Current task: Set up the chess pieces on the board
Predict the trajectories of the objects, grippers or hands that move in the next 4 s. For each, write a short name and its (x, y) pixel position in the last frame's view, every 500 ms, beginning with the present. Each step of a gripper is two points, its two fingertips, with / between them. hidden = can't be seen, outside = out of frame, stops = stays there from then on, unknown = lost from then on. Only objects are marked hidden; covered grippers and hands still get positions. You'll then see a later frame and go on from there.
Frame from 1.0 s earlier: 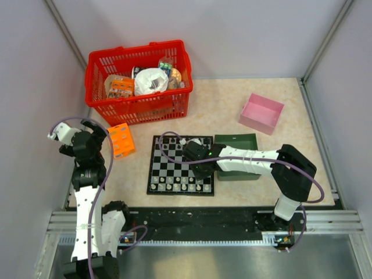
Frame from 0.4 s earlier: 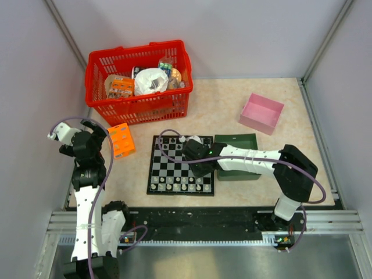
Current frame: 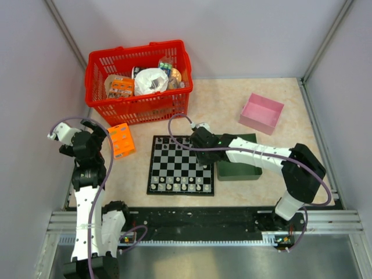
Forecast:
white chess pawn: (205, 167) (205, 167) hidden hidden hidden hidden (207, 180) stops
robot's right gripper: (200, 162)/(206, 159) (200, 163)/(204, 161) (202, 164)/(206, 163) (204, 164)/(205, 164) (204, 171)/(205, 171) (206, 176)/(207, 175) (205, 177)/(206, 177) (196, 174)/(208, 170) (213, 138)/(231, 137)

